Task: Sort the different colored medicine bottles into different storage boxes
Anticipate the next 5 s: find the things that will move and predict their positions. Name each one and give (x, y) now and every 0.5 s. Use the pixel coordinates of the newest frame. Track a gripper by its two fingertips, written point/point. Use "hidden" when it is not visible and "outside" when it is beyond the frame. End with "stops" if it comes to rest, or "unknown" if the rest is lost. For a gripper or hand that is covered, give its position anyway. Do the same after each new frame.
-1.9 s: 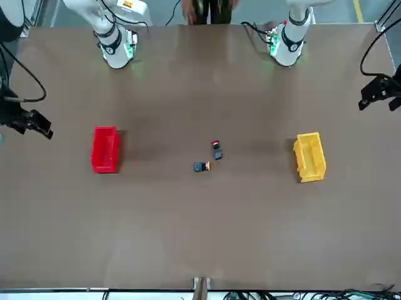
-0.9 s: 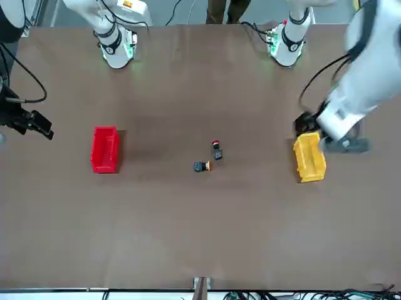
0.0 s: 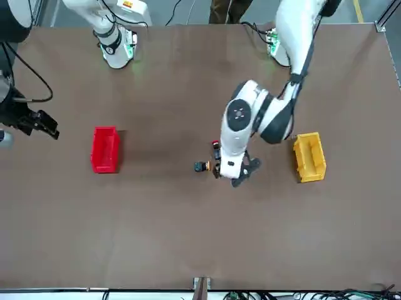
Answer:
yellow-capped push button: (202, 166) (202, 166) (202, 166) (202, 166) (202, 167) (204, 170) hidden (290, 158) (310, 150) (314, 151) (312, 157)
left gripper: (56, 139)/(29, 134) (76, 144)/(49, 143) (83, 151)/(56, 150) (91, 149)/(65, 149) (101, 151)/(75, 151) (112, 155)/(86, 155) (136, 159)/(113, 159) (181, 154)/(160, 155) (215, 147)/(192, 150) (222, 154)/(201, 157) (225, 151)/(206, 153)
right gripper: (216, 178)/(228, 164) (205, 182)/(208, 161) (201, 176)/(203, 158) (200, 177)/(202, 159) (200, 175)/(201, 164) (209, 181)/(211, 169) (248, 186)/(250, 175) (287, 166)/(289, 155) (308, 158)/(311, 147) (315, 157)/(318, 145) (324, 157)/(330, 142)

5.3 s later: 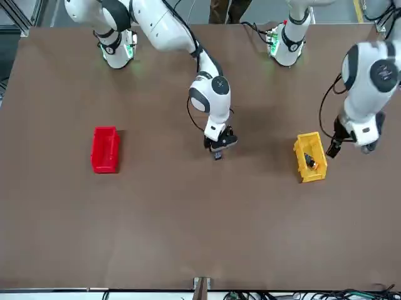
red-capped push button: (217, 150) (218, 150) (219, 150) (190, 174) (133, 179) (108, 171) (96, 161) (99, 151) (101, 147) (108, 148) (108, 148)
left gripper: (226, 149)/(209, 151) (225, 149)/(212, 150) (224, 149)/(215, 149) (194, 172)/(185, 173) (139, 178)/(129, 178) (113, 169)/(104, 170) (101, 159)/(92, 160) (104, 149)/(95, 150) (105, 144)/(94, 146) (108, 143)/(90, 146) (100, 145)/(79, 148)
right gripper: (330, 157)/(337, 140) (339, 141)/(357, 128) (349, 125)/(377, 116) (355, 116)/(384, 108) (359, 111)/(388, 108) (354, 120)/(383, 117) (348, 129)/(376, 126) (344, 129)/(373, 127) stops

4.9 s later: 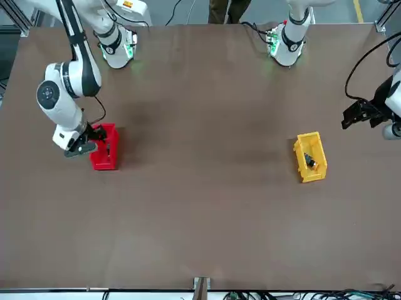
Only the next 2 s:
left gripper: (103, 143)/(84, 147) (84, 153)/(61, 153) (66, 147)/(39, 145) (60, 135)/(32, 132) (64, 133)/(36, 129)

